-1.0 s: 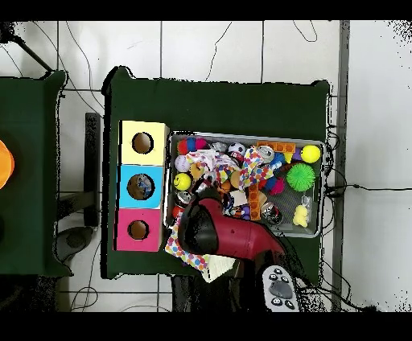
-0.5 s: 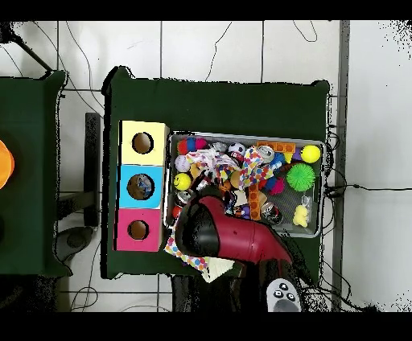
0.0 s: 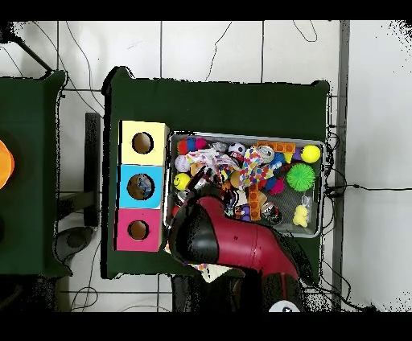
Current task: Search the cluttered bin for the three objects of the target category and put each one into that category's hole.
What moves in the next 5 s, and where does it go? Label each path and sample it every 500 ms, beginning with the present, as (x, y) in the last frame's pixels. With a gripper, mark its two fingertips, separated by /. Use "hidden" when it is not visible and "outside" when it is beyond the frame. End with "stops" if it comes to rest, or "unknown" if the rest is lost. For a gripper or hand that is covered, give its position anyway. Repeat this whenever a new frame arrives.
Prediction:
crushed silver can: (206, 176) (196, 175) (181, 175) (164, 178) (152, 185) (147, 189) (148, 193) (148, 195) (145, 191) stops
gripper: (219, 173)/(221, 175) (210, 171)/(212, 173) (191, 174)/(193, 175) (174, 177)/(177, 178) (162, 184)/(165, 185) (157, 189)/(159, 190) (161, 191)/(164, 192) (160, 193)/(163, 194) (154, 189)/(156, 190) (154, 186)/(156, 187) (150, 183)/(162, 190)

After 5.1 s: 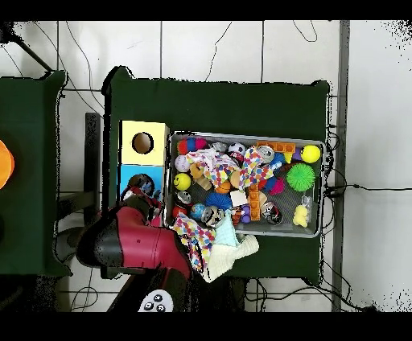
gripper: (150, 183)/(162, 190) (150, 182)/(162, 189) (153, 176)/(165, 184) (156, 172)/(167, 180) (189, 167)/(189, 167) (217, 168)/(217, 168) (234, 176)/(234, 176) (231, 179)/(231, 179) stops

